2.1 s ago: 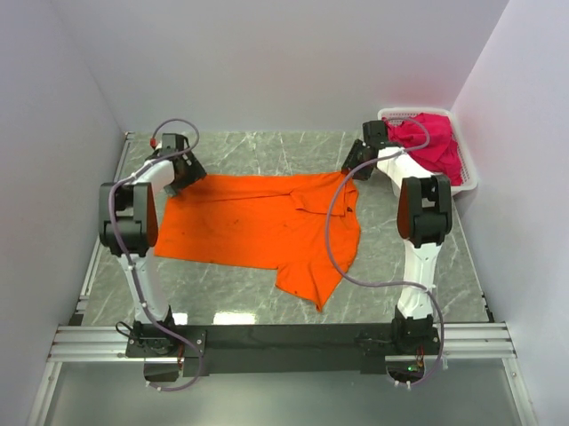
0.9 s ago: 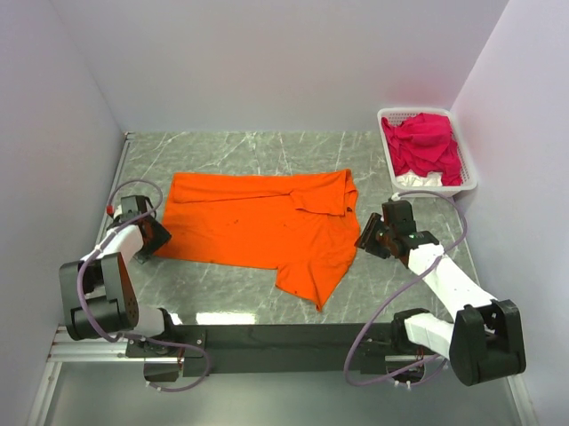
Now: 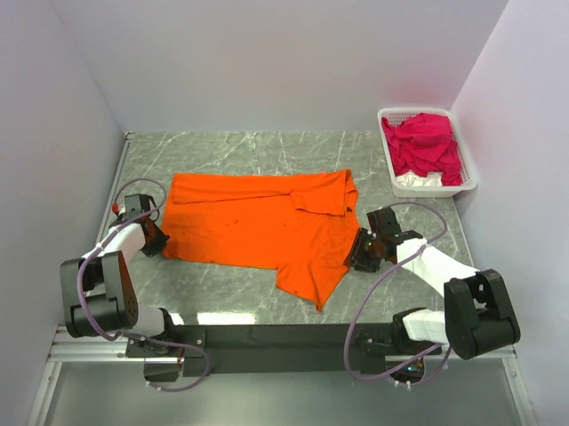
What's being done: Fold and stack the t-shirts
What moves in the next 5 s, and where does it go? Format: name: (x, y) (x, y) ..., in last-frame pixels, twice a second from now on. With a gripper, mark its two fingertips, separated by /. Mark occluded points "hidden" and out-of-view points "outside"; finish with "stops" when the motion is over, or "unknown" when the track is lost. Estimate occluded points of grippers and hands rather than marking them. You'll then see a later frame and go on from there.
orange t-shirt: (269, 227) (269, 228) (270, 223) (270, 215) (270, 211) (269, 211) (265, 216) (266, 216) (266, 213) stops
robot's left gripper: (162, 249)/(162, 249) (161, 249)/(161, 249) (156, 243)/(156, 243) (155, 223)/(155, 223) (160, 222)/(160, 222) (159, 222)/(159, 222) (153, 244)/(153, 244) (155, 248)/(155, 248) (155, 232)/(155, 232) (159, 224)/(159, 224) (163, 221)/(163, 221)
robot's right gripper: (344, 263)/(354, 267) (348, 266)/(348, 266) (351, 246)/(351, 246) (353, 229)/(353, 229) (350, 221)/(350, 221) (349, 217)/(349, 217) (353, 231)/(353, 231) (352, 227)/(352, 227) (350, 216)/(350, 216) (351, 219)/(351, 219) (352, 215)/(352, 215)

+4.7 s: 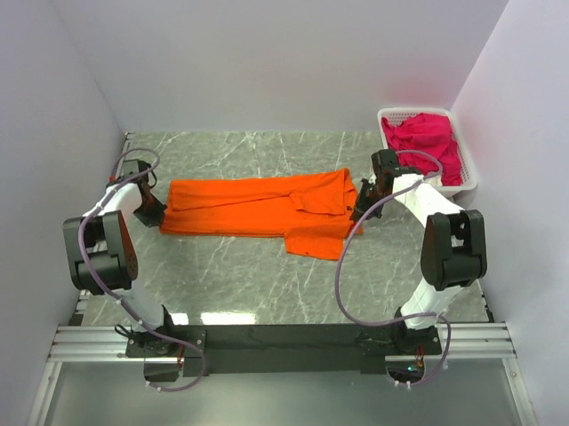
robot's left gripper: (160, 224)/(160, 224) (161, 222)/(163, 220) (162, 216)/(184, 201) (229, 240)/(254, 231) (278, 245)/(298, 243) (294, 245)/(296, 244) (298, 218)/(298, 218) (293, 205)/(294, 205) (287, 202)/(295, 200) (253, 201)/(268, 194) (189, 210)/(202, 201)
robot's right gripper: (352, 219)/(352, 219) (352, 215)/(353, 215) (351, 214)/(358, 217) (334, 241)/(344, 244) (332, 251)/(342, 254) (333, 256)/(333, 256) (331, 216)/(331, 216) (331, 201)/(331, 201) (329, 196)/(329, 196) (336, 184)/(341, 188) (349, 212)/(359, 217)

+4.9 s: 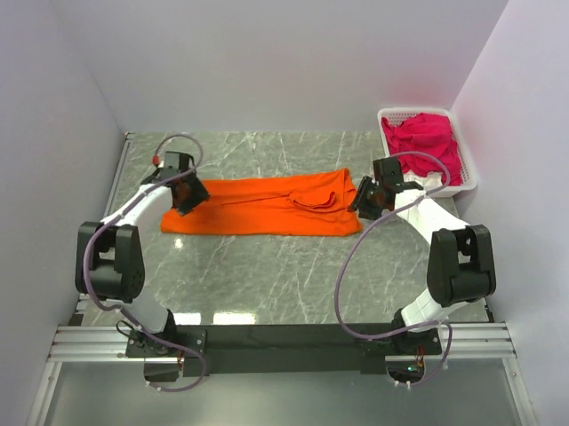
robot's left gripper: (194, 209)/(207, 200) (181, 225)/(192, 217) (179, 238)/(190, 228) (157, 236)/(180, 218) (157, 239)/(182, 223) (157, 240)/(182, 224) (160, 240)/(186, 225) (162, 240)/(188, 225) stops
robot's right gripper: (349, 210)/(358, 215) (362, 231)/(362, 231) (375, 237)/(375, 237) (324, 201)/(326, 202) (314, 207)/(316, 207) (310, 201)/(312, 201) (322, 187)/(330, 188) (325, 194)/(333, 196) (328, 194)/(328, 194) (329, 184)/(331, 186) (321, 190)/(325, 191)

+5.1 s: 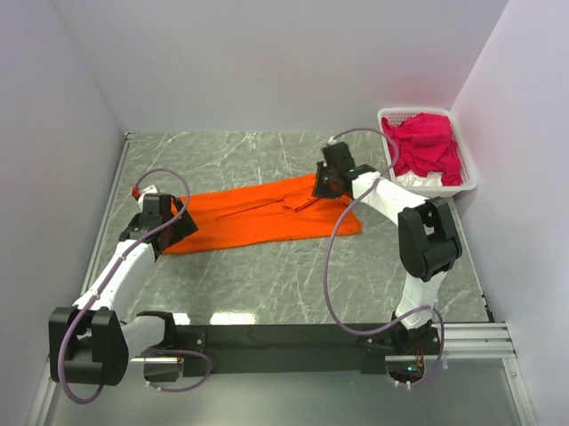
orange t-shirt: (264, 214) (264, 214) (264, 214) (264, 214) (264, 214) (262, 218) (262, 218) (266, 215) (274, 208) stops
robot's left gripper: (165, 242)/(191, 227) (165, 242)/(191, 227) (165, 242)/(191, 227) (166, 243)/(191, 228) (165, 246)/(180, 233) (165, 257)/(181, 240) (150, 241)/(172, 221) (152, 244)/(175, 224) (175, 241)/(198, 226) (192, 238)/(204, 232) (196, 241)/(203, 237)
robot's right gripper: (314, 194)/(317, 195) (307, 212)/(307, 212) (302, 199)/(302, 199) (298, 191)/(300, 191) (339, 222)/(342, 224) (345, 223)/(348, 225) (318, 224)/(326, 227) (330, 207)/(338, 209) (336, 180)/(344, 182) (312, 195)/(320, 196) (314, 200)/(321, 202)

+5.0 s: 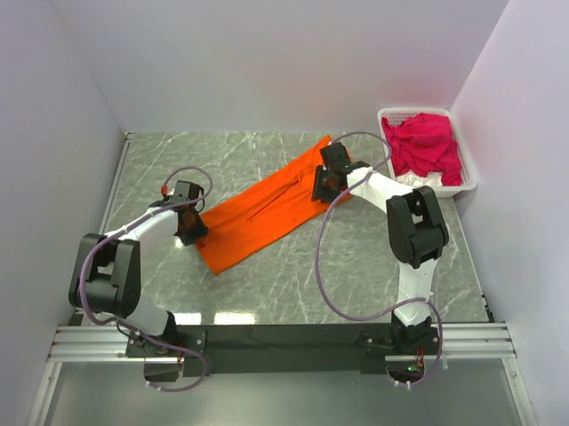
orange t-shirt: (276, 206) (276, 206) (276, 206) (276, 206) (276, 206) (275, 205) (275, 205) (275, 205) (275, 205) (282, 202) (287, 214)
robot's left gripper: (196, 241)/(203, 237) (199, 241)/(201, 239) (196, 242)/(202, 239) (200, 242)/(203, 241) (200, 242)/(200, 242) (197, 243)/(197, 243) (189, 246)/(198, 241) (185, 218)/(199, 210) (188, 233)/(197, 227) (210, 258)/(219, 251) (220, 278)/(234, 267)
robot's right gripper: (313, 200)/(321, 201) (317, 205)/(324, 207) (319, 205)/(326, 207) (318, 205)/(326, 207) (320, 205)/(327, 207) (321, 205)/(328, 206) (322, 204)/(328, 206) (322, 200)/(329, 202) (330, 194)/(335, 197) (332, 171)/(338, 175) (331, 194)/(338, 196)

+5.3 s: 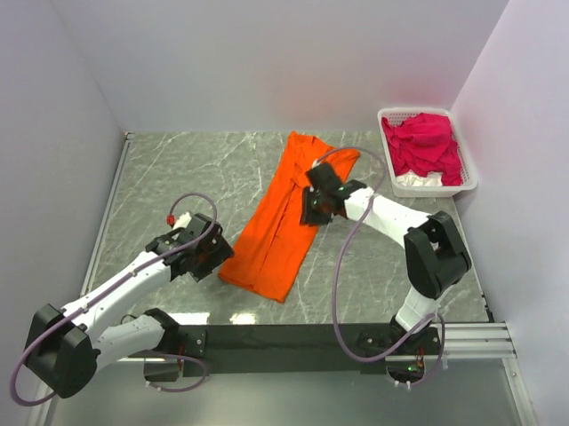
orange t-shirt: (287, 214) (287, 214) (287, 215) (290, 216) (293, 217) (293, 217) (293, 219) (295, 218) (298, 215) (298, 212) (300, 210)
robot's left gripper: (211, 270)/(231, 255) (210, 273)/(230, 259) (210, 281)/(228, 268) (215, 286)/(232, 276) (221, 285)/(233, 279) (225, 284)/(230, 281) (227, 283)/(228, 282) (215, 284)/(216, 283) (235, 236)/(236, 235) (251, 208)/(252, 208) (258, 205)/(259, 204)
robot's right gripper: (302, 223)/(308, 224) (286, 267)/(293, 265) (287, 287)/(294, 284) (270, 301)/(281, 290) (271, 313)/(279, 300) (275, 315)/(279, 307) (278, 311)/(278, 311) (263, 323)/(263, 323) (288, 262)/(288, 262) (305, 234)/(305, 234) (308, 230)/(308, 230)

